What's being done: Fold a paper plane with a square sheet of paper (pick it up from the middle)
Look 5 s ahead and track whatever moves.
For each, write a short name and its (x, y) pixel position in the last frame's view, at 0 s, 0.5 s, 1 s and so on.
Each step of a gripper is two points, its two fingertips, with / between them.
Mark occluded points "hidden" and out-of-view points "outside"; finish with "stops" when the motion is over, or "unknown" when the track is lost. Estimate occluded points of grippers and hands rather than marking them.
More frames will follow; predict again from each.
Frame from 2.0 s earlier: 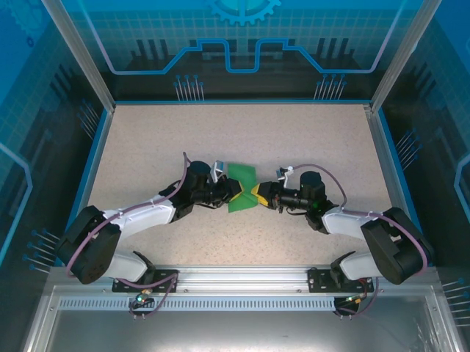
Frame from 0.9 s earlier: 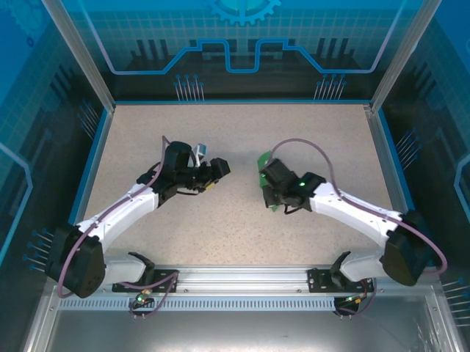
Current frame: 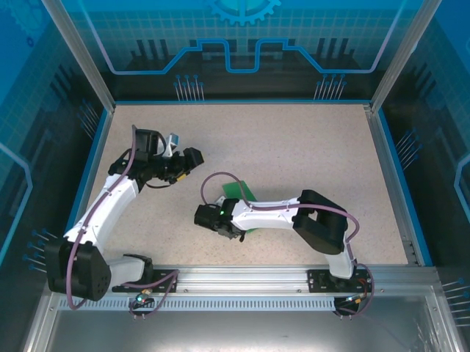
robot's left gripper: (189, 171)/(204, 161) (195, 184)/(208, 173) (227, 200)/(240, 194) (232, 203)/(238, 201) (229, 205)/(231, 205) stops
robot's right gripper: (238, 223)/(243, 218) (236, 222)/(246, 216) (263, 210)/(270, 209) (263, 206)/(270, 206) (264, 209)/(272, 209) (260, 214)/(269, 214) (258, 213)/(267, 214) (250, 215)/(259, 214) (255, 222)/(270, 222) (246, 227)/(261, 234) (242, 225)/(255, 234)

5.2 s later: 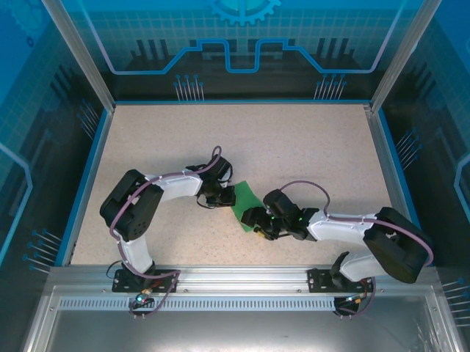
robot's right gripper: (243, 221)/(255, 229) (252, 212)/(262, 220) (260, 213)/(267, 218) (260, 214)/(263, 216) (249, 213)/(250, 213) (243, 215)/(244, 215) (239, 215)/(240, 215) (239, 214)/(241, 215) (241, 213)/(242, 214) (240, 213)/(243, 214) (235, 210)/(243, 213)

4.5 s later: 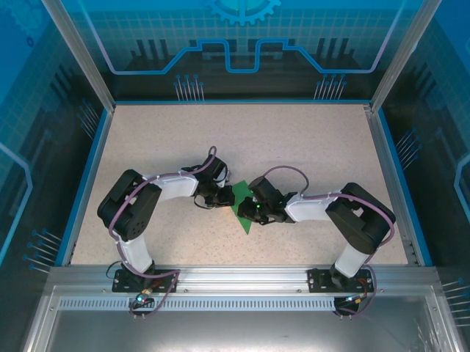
robot's left gripper: (230, 205)/(232, 205) (230, 205)/(232, 205) (226, 205)/(227, 205) (229, 204)/(231, 203) (235, 209)/(237, 209) (236, 213)/(238, 213) stops
robot's right gripper: (240, 213)/(243, 214) (235, 210)/(243, 213) (237, 211)/(243, 213) (242, 213)/(243, 213) (243, 214)/(243, 214) (243, 214)/(243, 214) (243, 214)/(243, 214) (243, 215)/(243, 215) (249, 213)/(249, 213) (250, 205)/(251, 205) (251, 206)/(252, 206)

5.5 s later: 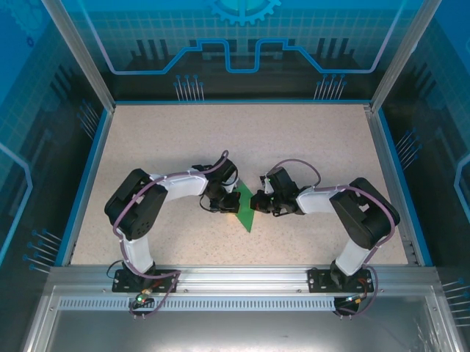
robot's left gripper: (235, 213)/(235, 213) (238, 201)/(239, 201) (252, 215)/(253, 215) (253, 228)/(254, 228) (252, 229)/(253, 229) (249, 237)/(249, 237) (244, 243)/(245, 243) (248, 227)/(249, 227) (243, 223)/(243, 223) (241, 221)/(241, 221) (237, 219)/(237, 219)
robot's right gripper: (251, 206)/(251, 206) (251, 206)/(252, 206) (253, 208)/(253, 208) (253, 209)/(253, 210) (253, 210)/(253, 210) (253, 210)/(253, 210) (253, 211)/(253, 211) (254, 211)/(254, 211) (255, 211)/(256, 211) (259, 204)/(262, 206) (253, 206)/(256, 207)

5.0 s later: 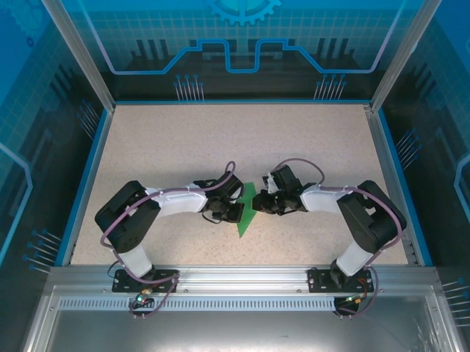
green paper sheet: (245, 206) (244, 205) (243, 204) (243, 204) (243, 204) (242, 203) (241, 202) (239, 201) stops
robot's right gripper: (253, 207)/(255, 208) (253, 206)/(256, 207) (260, 202)/(264, 203) (254, 205)/(261, 207) (252, 206)/(257, 208) (250, 205)/(255, 207) (247, 202)/(251, 204) (244, 206)/(247, 207) (244, 206)/(246, 206) (242, 206)/(243, 206) (236, 207)/(237, 207)

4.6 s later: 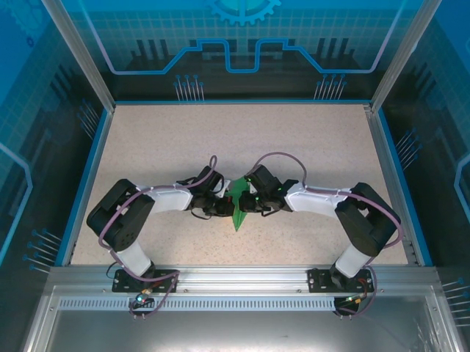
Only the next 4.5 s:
robot's left gripper: (232, 213)/(232, 213) (230, 212)/(230, 212) (227, 212)/(227, 212) (225, 211)/(225, 211) (224, 211)/(224, 211) (223, 211)/(224, 211) (222, 210)/(222, 210) (221, 207)/(221, 207) stops
robot's right gripper: (241, 206)/(243, 206) (236, 207)/(237, 207) (235, 207)/(236, 207) (233, 206)/(234, 206) (230, 205)/(230, 205) (227, 204)/(228, 204) (227, 204)/(227, 204) (230, 206)/(231, 206) stops

